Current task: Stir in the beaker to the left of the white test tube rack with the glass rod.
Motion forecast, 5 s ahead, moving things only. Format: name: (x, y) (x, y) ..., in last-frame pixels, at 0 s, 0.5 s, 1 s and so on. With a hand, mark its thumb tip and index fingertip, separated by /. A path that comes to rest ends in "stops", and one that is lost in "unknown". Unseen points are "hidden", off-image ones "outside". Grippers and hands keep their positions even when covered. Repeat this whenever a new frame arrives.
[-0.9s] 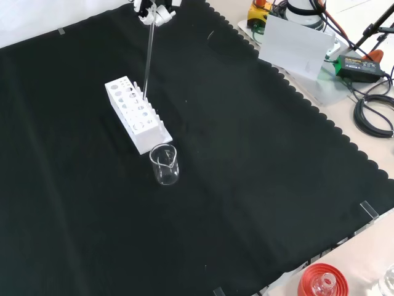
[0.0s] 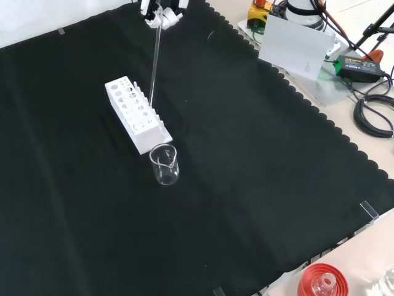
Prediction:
glass stirring rod: (156, 59) (162, 73) (164, 88) (159, 100) (152, 109) (151, 117) (158, 127) (159, 130) (159, 134) (154, 128) (165, 125)
white five-fingered robot hand: (163, 24)/(156, 23) (169, 37)/(161, 36) (169, 53)/(162, 52) (163, 66)/(155, 65) (154, 75)/(147, 75) (151, 83)/(144, 84) (160, 93)/(153, 95) (161, 97)/(154, 99) (163, 101)/(155, 103) (153, 95)/(147, 97) (167, 92)/(161, 93)

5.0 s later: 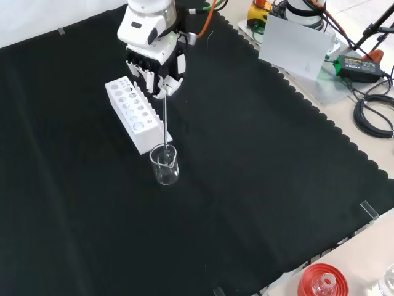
glass stirring rod: (165, 125) (164, 133) (158, 137) (157, 132) (167, 133) (172, 137) (165, 137) (165, 132) (174, 134) (171, 139) (163, 135)
white five-fingered robot hand: (167, 92)/(161, 93) (167, 102)/(160, 103) (160, 105)/(153, 107) (158, 100)/(151, 103) (169, 102)/(162, 105) (175, 107)/(168, 109) (167, 106)/(160, 109) (168, 101)/(160, 103) (177, 104)/(170, 106) (173, 109)/(166, 111) (166, 104)/(159, 106)

